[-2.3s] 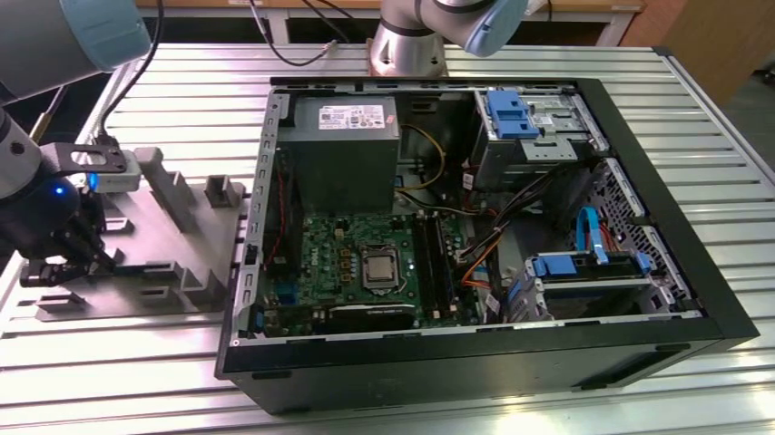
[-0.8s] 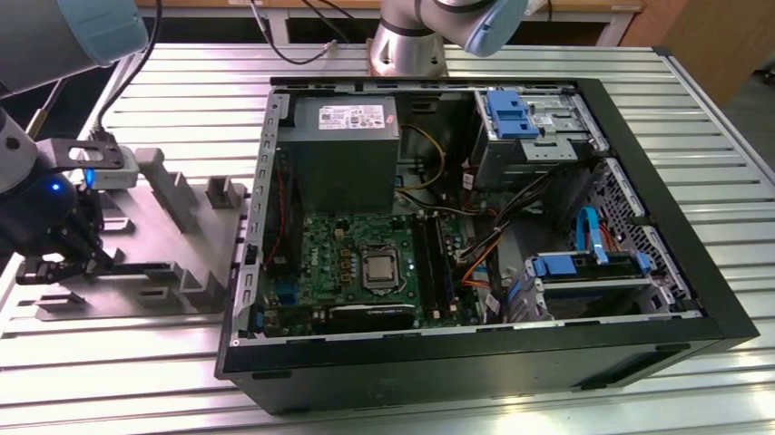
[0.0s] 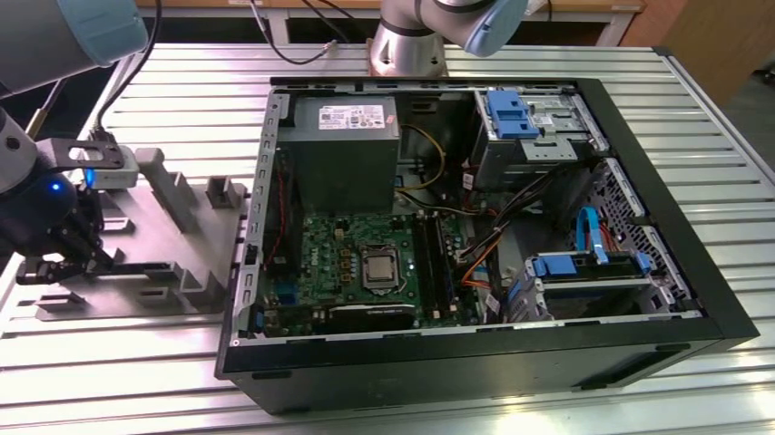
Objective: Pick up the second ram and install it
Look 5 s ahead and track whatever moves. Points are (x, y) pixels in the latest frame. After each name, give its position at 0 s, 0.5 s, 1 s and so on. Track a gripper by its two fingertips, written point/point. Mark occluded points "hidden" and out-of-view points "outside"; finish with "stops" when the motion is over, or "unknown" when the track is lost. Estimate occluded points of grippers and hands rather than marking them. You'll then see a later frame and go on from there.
RAM stick: (113, 271) (111, 269) (109, 267) (108, 265) (105, 262) (101, 258) (98, 254) (95, 249) (91, 245) (86, 241) (82, 237)
gripper: (105, 267)/(105, 268) (105, 267)/(104, 268) (103, 266)/(103, 267) (100, 263)/(100, 264) (95, 258)/(95, 260) (91, 255)/(91, 256) (87, 251)/(87, 252) (82, 246)/(81, 247) (77, 241)/(76, 242) (72, 237)/(72, 238) (68, 233)/(67, 234)

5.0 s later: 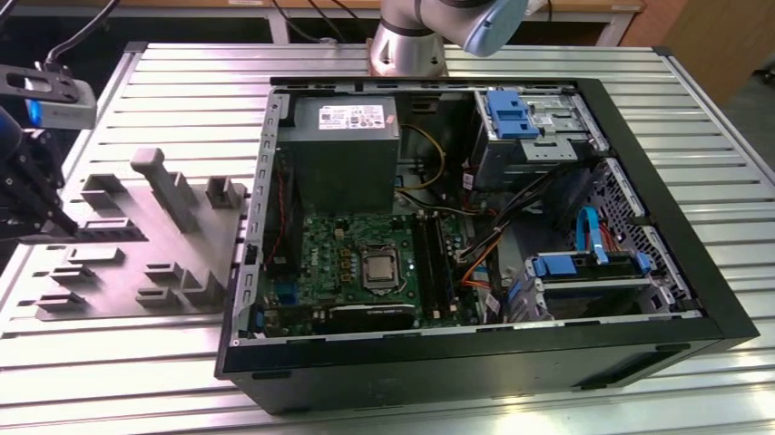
RAM stick: (82, 237) (78, 231) (73, 226) (67, 219) (60, 211) (53, 203) (47, 195) (40, 187) (32, 179) (24, 171) (18, 163)
gripper: (68, 233)/(67, 234) (63, 228)/(63, 229) (58, 223)/(57, 224) (51, 216)/(50, 218) (43, 209)/(43, 210) (35, 201)/(35, 202) (27, 193)/(26, 194) (18, 184)/(17, 185) (9, 175)/(9, 176) (1, 167)/(1, 168) outside

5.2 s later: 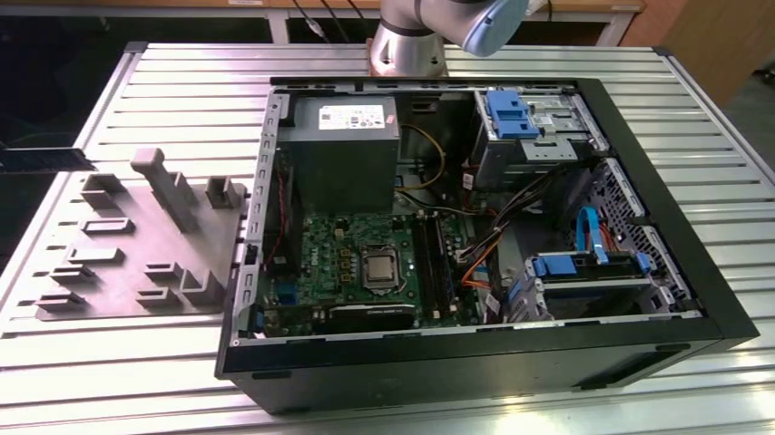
RAM stick: (16, 160) (12, 156) (10, 153) (11, 153) (18, 153) (32, 153) (52, 153) (71, 152) (92, 152) (115, 151) (138, 151)
gripper: outside outside outside outside outside (5, 149)/(4, 151) (26, 149)/(26, 150) (51, 149)/(51, 150) (77, 148)/(76, 150) (99, 148)/(98, 149) (123, 148)/(123, 149)

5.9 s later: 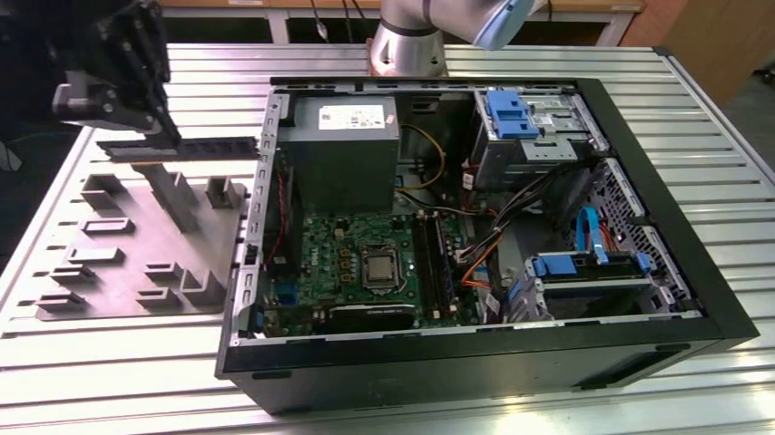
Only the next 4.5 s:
RAM stick: (179, 150) (205, 149) (231, 148) (256, 148) (282, 147) (308, 146) (333, 145) (357, 145) (376, 145) (386, 145)
gripper: (171, 147)/(171, 148) (198, 146)/(198, 147) (225, 146)/(224, 147) (251, 145)/(251, 146) (277, 145)/(277, 146) (302, 144)/(302, 145) (328, 144)/(328, 145) (353, 143)/(353, 144) (376, 143)/(376, 144) (377, 143)/(377, 144)

